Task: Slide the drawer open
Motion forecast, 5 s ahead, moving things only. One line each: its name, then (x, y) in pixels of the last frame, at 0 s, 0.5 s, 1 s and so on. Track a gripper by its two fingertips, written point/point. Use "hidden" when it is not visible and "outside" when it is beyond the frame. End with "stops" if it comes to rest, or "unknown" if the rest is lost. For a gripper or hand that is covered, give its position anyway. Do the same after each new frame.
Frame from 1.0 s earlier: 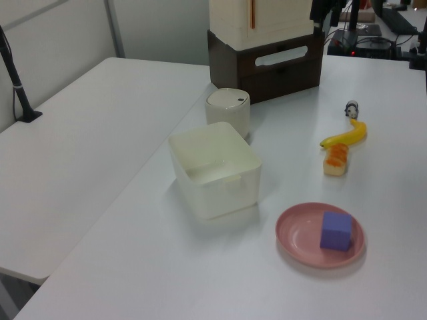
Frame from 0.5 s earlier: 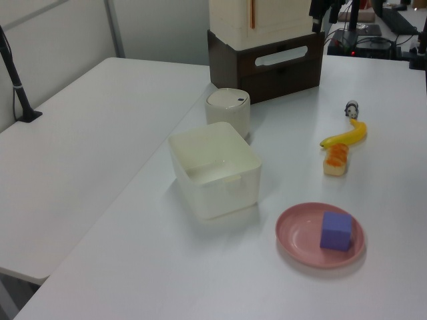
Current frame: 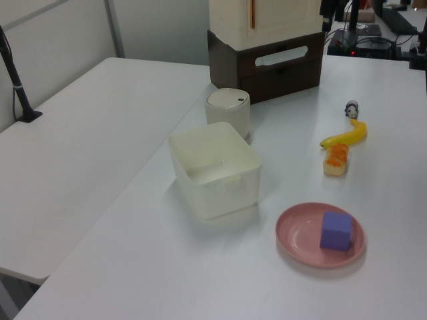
gripper: (338, 20)/(326, 30) (338, 21)/(327, 30) (340, 20)/(327, 29) (341, 19)/(328, 28) (338, 17)/(336, 28) (337, 15)/(346, 27) (321, 34)/(330, 48) (311, 43)/(320, 58) (309, 47)/(317, 62) (298, 49)/(305, 65) (297, 51)/(304, 67)

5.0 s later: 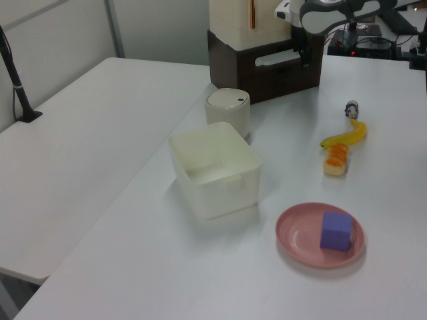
brown drawer with white handle: (281, 56) (281, 56) (282, 57) (284, 60) (287, 62) stops
gripper: (297, 51)/(304, 67) (296, 54)/(304, 71) (290, 60)/(298, 77) (289, 63)/(298, 79) (292, 66)/(302, 82) (293, 68)/(304, 83) (302, 50)/(309, 64) (330, 25)/(327, 38) (338, 25)/(326, 36) stops

